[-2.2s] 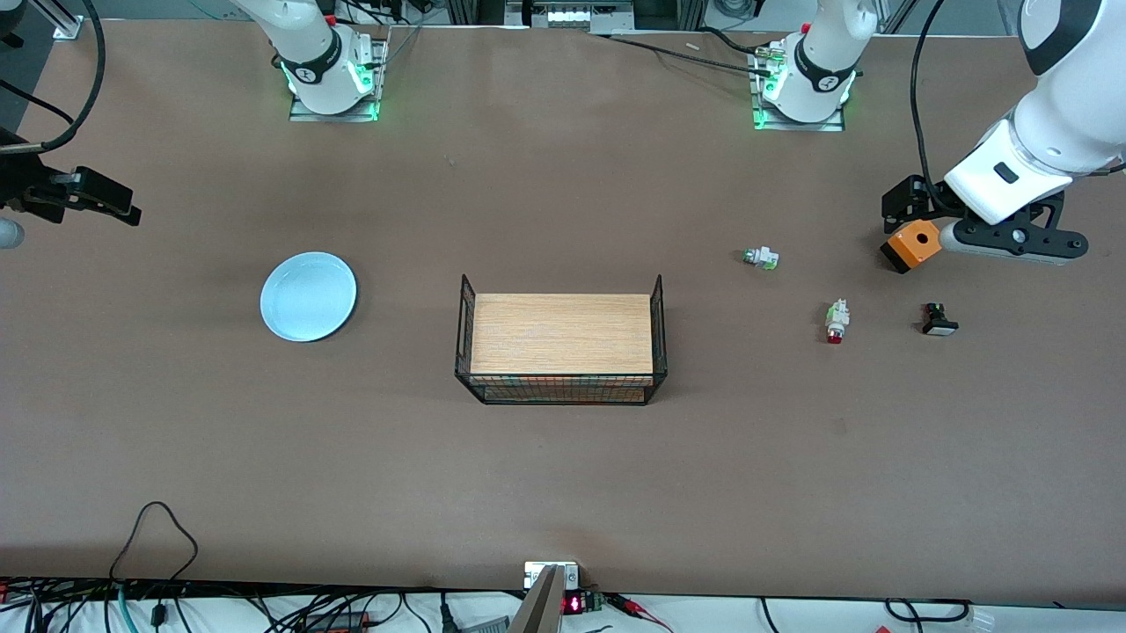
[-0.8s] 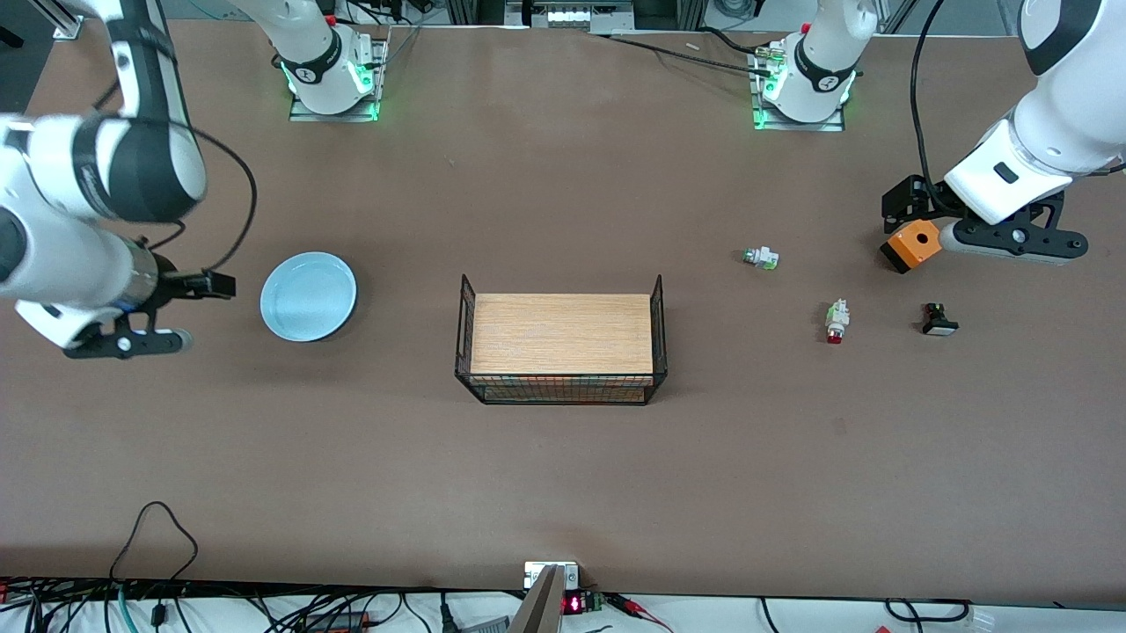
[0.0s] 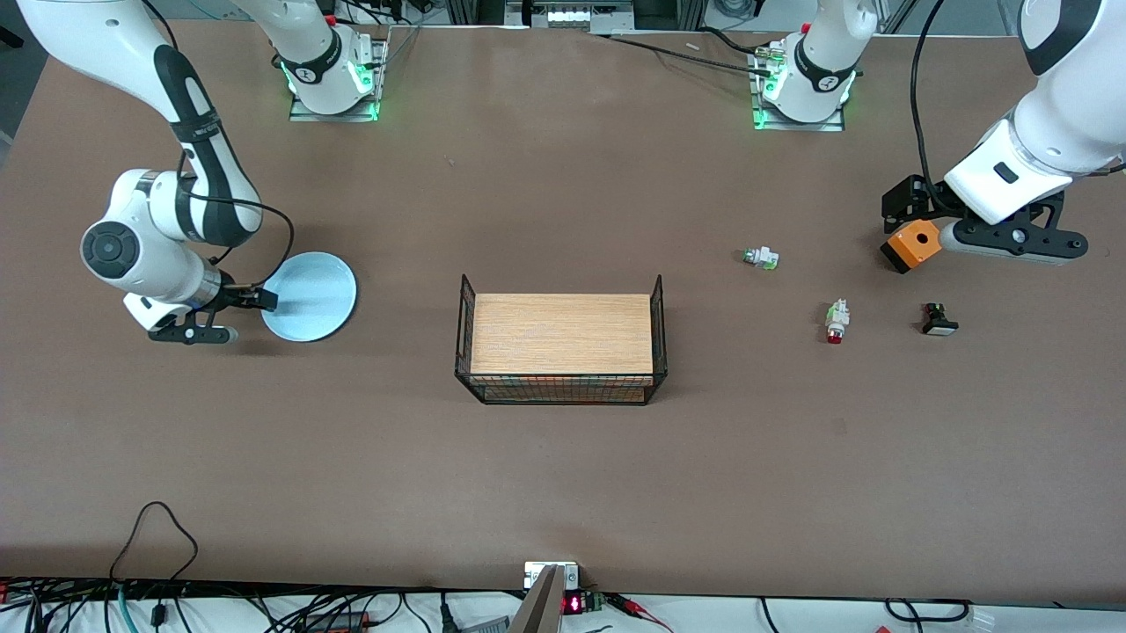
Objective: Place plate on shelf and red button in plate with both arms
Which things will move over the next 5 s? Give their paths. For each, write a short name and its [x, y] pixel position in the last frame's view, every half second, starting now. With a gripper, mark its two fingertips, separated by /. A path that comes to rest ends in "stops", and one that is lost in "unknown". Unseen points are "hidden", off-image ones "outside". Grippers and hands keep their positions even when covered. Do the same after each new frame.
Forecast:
light blue plate: [308, 295] [308, 295] [313, 291] [308, 286] [299, 283] [340, 284] [429, 286] [517, 288] [540, 298] [548, 310] [556, 321]
robot's right gripper: [222, 304]/[268, 307] [247, 290]/[286, 292] [273, 287]/[280, 288] [263, 277]/[264, 277] [234, 270]/[235, 271] [281, 250]/[281, 250] [379, 231]/[380, 232] [482, 241]/[483, 241] [515, 263]/[516, 264] [533, 278]/[534, 279] [521, 284]/[522, 284]

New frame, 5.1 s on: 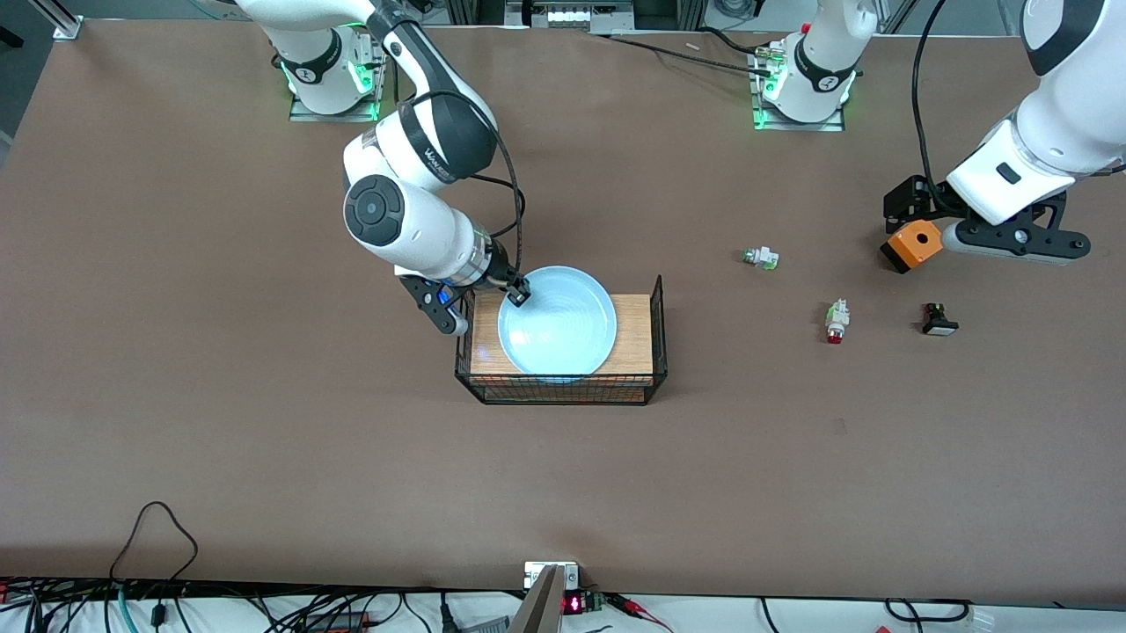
red button with white body: [838, 320] [838, 320] [838, 320] [838, 320] hidden hidden hidden hidden [566, 280] [548, 316] [539, 328]
robot's left gripper: [890, 228]/[959, 238] [889, 228]/[958, 237] [860, 215]/[925, 227] [810, 284]/[862, 298] [814, 312]/[861, 326] [818, 311]/[844, 319] [828, 306]/[845, 311] [770, 271]/[788, 280] [587, 255]/[606, 265] [542, 307]/[559, 314] [544, 302]/[591, 319]
robot's right gripper: [521, 284]/[522, 285] [504, 281]/[521, 299] [418, 263]/[467, 289] [227, 284]/[287, 294] [115, 287]/[180, 289] [89, 245]/[154, 248] [77, 213]/[145, 216] stops

